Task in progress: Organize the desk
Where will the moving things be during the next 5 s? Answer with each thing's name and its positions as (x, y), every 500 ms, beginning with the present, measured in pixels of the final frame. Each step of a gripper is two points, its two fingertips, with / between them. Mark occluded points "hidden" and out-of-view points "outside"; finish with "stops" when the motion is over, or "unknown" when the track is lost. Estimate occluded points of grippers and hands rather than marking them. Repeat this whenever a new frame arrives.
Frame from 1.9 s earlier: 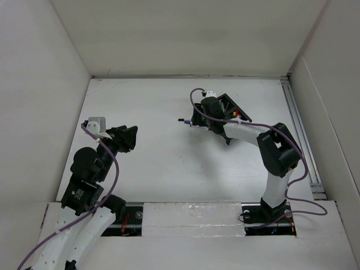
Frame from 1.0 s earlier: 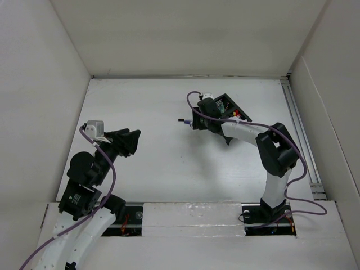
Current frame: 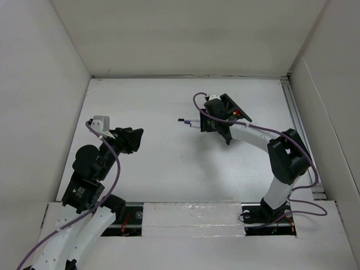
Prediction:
purple-capped white marker: (200, 127) (200, 127) (200, 127) hidden (200, 127) (199, 127) (195, 128) (197, 137) (203, 141) (200, 144) (199, 144)
left gripper: (132, 128)/(143, 130) (133, 124)/(145, 126) (134, 120)/(146, 123) stops
right gripper: (201, 132)/(208, 132) (201, 134)/(207, 134) (195, 132)/(201, 132) (192, 131)/(199, 131) (190, 128)/(198, 127) (190, 130)/(198, 129) (191, 138)/(199, 137) (193, 143)/(201, 143) (198, 140)/(205, 142) (196, 145)/(203, 147) (195, 146)/(201, 147)

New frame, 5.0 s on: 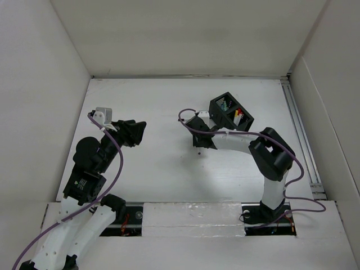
purple-capped white marker: (199, 144) (204, 122) hidden hidden (240, 117) stops
blue-capped white marker: (195, 123) (195, 123) (195, 123) (195, 123) (195, 123) (195, 123) (195, 123) (195, 123) (196, 124) (196, 126) (197, 136)
right gripper: (195, 146)/(201, 147) (210, 128)/(213, 129) (237, 120)/(241, 122) (231, 118)/(235, 120) (220, 121)/(225, 123) (197, 125)/(203, 128) (191, 125)/(197, 128) (191, 124)/(196, 127) (191, 124)/(196, 127) (192, 132)/(198, 134) (192, 141)/(199, 142)

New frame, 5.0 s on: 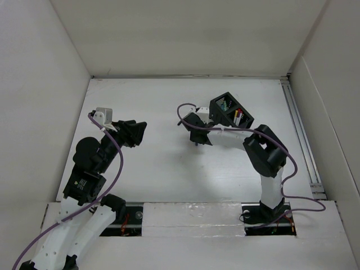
blue-capped white marker: (197, 136) (197, 140) (196, 140) hidden hidden hidden hidden (240, 119) (240, 119) hidden hidden
black-capped white marker: (185, 116) (185, 116) (185, 116) (185, 116) (185, 116) (185, 116) (186, 117) (189, 119) (190, 119) (190, 121) (193, 127)
indigo-capped white marker: hidden hidden hidden (204, 104) hidden (227, 98) stops
right gripper: (192, 141)/(199, 142) (193, 142)/(200, 143) (193, 141)/(199, 142) (229, 121)/(233, 123) (210, 109)/(215, 112) (184, 118)/(191, 119) (183, 122)/(188, 123) (189, 145)/(195, 145) (187, 125)/(193, 126) (185, 118)/(193, 119) (190, 124)/(195, 125)

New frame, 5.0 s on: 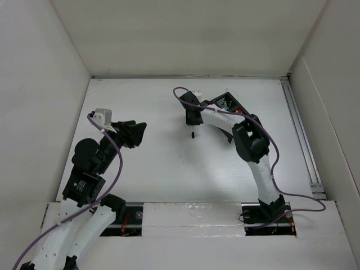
black desk organizer: (231, 117) (231, 117) (231, 117) (231, 117) (231, 117) (231, 117) (222, 119) (211, 122) (206, 124) stops
purple-capped white marker: hidden hidden (238, 118) (238, 118) (238, 118) (238, 118) (228, 122) (215, 126) (209, 128) stops
blue-capped white marker: hidden hidden (240, 119) (240, 119) (240, 119) (240, 119) (229, 122) (217, 126) (211, 128) stops
black-capped white marker: (193, 127) (200, 119) (239, 118) (241, 117) (241, 117) (242, 116) (231, 120) (219, 125) (213, 127) stops
right gripper: (190, 125)/(195, 125) (199, 116)/(202, 118) (237, 113)/(241, 115) (243, 109)/(247, 113) (248, 107)/(251, 111) (252, 104)/(256, 109) (239, 108)/(244, 113) (226, 113)/(231, 116) (225, 105)/(230, 108) (224, 94)/(231, 97) (225, 105)/(230, 107)

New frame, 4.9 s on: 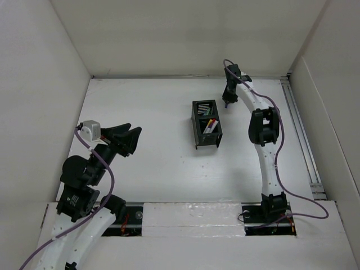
indigo-capped white marker: (227, 98) (231, 122) (231, 132) (231, 138) (232, 143) (233, 125) (231, 124) (229, 125) (227, 128) (227, 134) (229, 139)
right gripper: (224, 101)/(229, 102) (228, 124)/(233, 125) (228, 127)/(234, 129) (229, 129)/(235, 131) (231, 134)/(236, 135) (237, 123)/(239, 126) (235, 122)/(240, 125) (230, 121)/(236, 124) (226, 122)/(231, 123) (226, 125)/(230, 127) (228, 130)/(233, 131)

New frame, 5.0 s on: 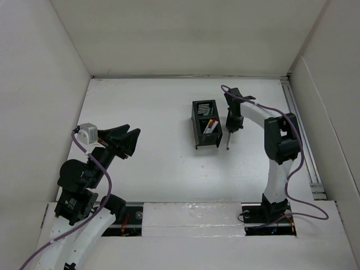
indigo-capped white marker: (229, 140) (237, 131) (226, 129) (225, 129) (225, 129) (223, 129) (223, 129) (238, 122) (216, 106) (204, 117) hidden
right gripper: (228, 130)/(233, 132) (237, 120)/(242, 123) (221, 98)/(225, 105) (226, 118)/(232, 120) (222, 125)/(228, 128) (221, 126)/(226, 128) (220, 126)/(226, 127) (236, 118)/(240, 121) (214, 106)/(217, 110) (202, 116)/(206, 118) (200, 125)/(205, 127)

